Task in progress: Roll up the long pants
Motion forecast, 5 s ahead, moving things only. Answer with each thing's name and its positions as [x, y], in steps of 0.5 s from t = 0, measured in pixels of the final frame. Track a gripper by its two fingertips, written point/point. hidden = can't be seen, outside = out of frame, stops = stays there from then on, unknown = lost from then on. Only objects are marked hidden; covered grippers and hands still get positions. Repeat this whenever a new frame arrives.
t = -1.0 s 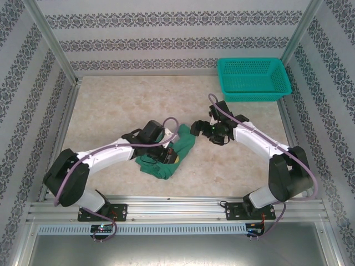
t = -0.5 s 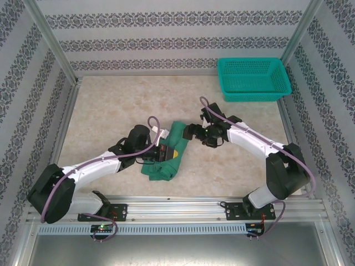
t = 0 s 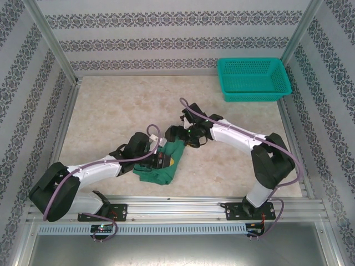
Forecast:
green long pants: [161, 160] [161, 161] [161, 159] [173, 156] [189, 156] [187, 156] [185, 156] [183, 156] [180, 154] [177, 152] [173, 149]
robot's left gripper: [172, 161]/[173, 161] [172, 164]/[172, 164] [172, 164]/[172, 164] [178, 159]/[180, 160] [195, 156]/[205, 176] [194, 162]/[198, 171] [200, 163]/[202, 167] [189, 166]/[191, 167] [186, 161]/[187, 161] [183, 159]/[184, 159] [178, 154]/[179, 152]
robot's right gripper: [168, 140]/[184, 145] [166, 148]/[183, 152] [169, 153]/[186, 156] [183, 149]/[187, 150] [203, 153]/[207, 155] [205, 153]/[209, 155] [202, 136]/[214, 143] [204, 132]/[219, 141] [188, 148]/[205, 155] [177, 148]/[193, 155] [169, 146]/[174, 148]

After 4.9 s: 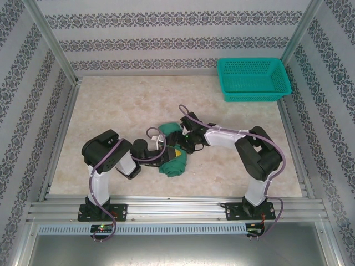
green long pants: [172, 150] [177, 144] [199, 121] [224, 91] [241, 76] [246, 87] [249, 91] stops
teal plastic basket: [254, 79] [254, 79] [254, 79] [254, 79] [254, 81] [256, 86] stops
robot's left gripper: [180, 155]/[181, 154] [176, 148]/[183, 149] [171, 140]/[175, 142] [173, 146]/[177, 147] [175, 144]/[179, 145] [175, 139]/[179, 140] [155, 123]/[161, 124] [103, 119]/[124, 119] [101, 129]/[121, 128] [107, 126]/[126, 127] [108, 123]/[127, 124]
robot's right gripper: [167, 146]/[178, 151] [179, 140]/[183, 142] [200, 117]/[205, 119] [229, 64]/[232, 68] [254, 64]/[255, 69] [254, 80]/[256, 90] [255, 71]/[263, 87] [213, 95]/[234, 98] [210, 119]/[231, 116] [234, 128]/[254, 129] [230, 124]/[249, 124]

